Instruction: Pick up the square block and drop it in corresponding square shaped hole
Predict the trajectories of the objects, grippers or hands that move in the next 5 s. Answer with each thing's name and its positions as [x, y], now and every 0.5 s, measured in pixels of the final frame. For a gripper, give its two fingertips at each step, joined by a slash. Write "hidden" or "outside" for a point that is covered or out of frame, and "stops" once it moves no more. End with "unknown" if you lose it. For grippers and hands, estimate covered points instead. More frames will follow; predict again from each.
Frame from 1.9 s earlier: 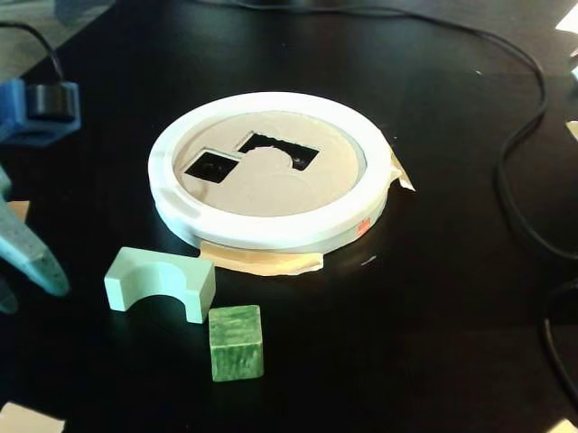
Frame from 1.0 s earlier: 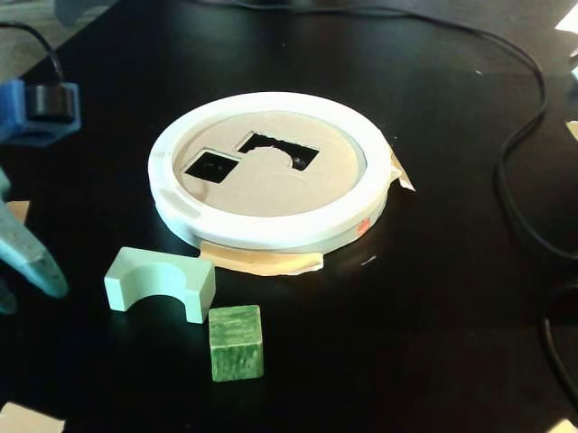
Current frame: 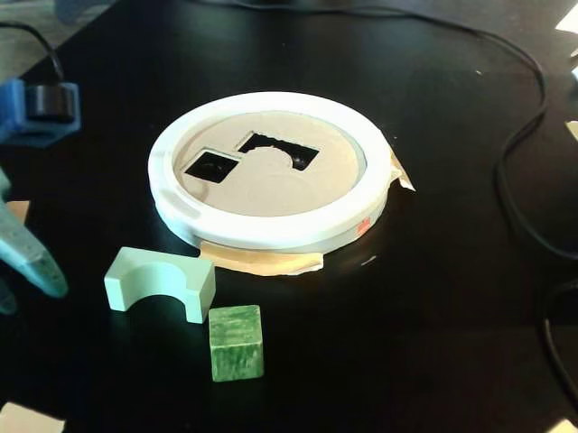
green cube block: [237, 343] [237, 343] [237, 343] [237, 343] [237, 343] [226, 345] [207, 361] [196, 371] [201, 370] [183, 319] [166, 183]
gripper: [7, 296]/[79, 296] [30, 267]/[84, 228] [67, 211]/[143, 162] [157, 302]/[310, 315] [176, 308]/[322, 324] [178, 318]/[281, 329] [179, 325]/[251, 334] [168, 344]/[234, 356] [168, 344]/[232, 355] [166, 315]/[231, 325] [151, 173]/[209, 184]

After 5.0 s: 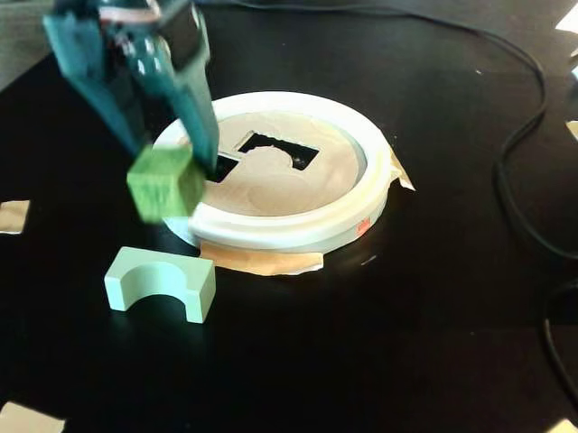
green cube block: [166, 183] [169, 86] [202, 117] [206, 135] [210, 152] [212, 163] stops
gripper: [151, 173]/[209, 184] [156, 74]/[206, 82] [189, 103]/[236, 112] [194, 106]/[240, 115] [195, 137]/[239, 148] [191, 118]/[305, 145] [147, 80]/[278, 111] [77, 144]/[217, 176] [5, 204]/[60, 181] [10, 281]/[90, 280] [8, 288]/[94, 292]

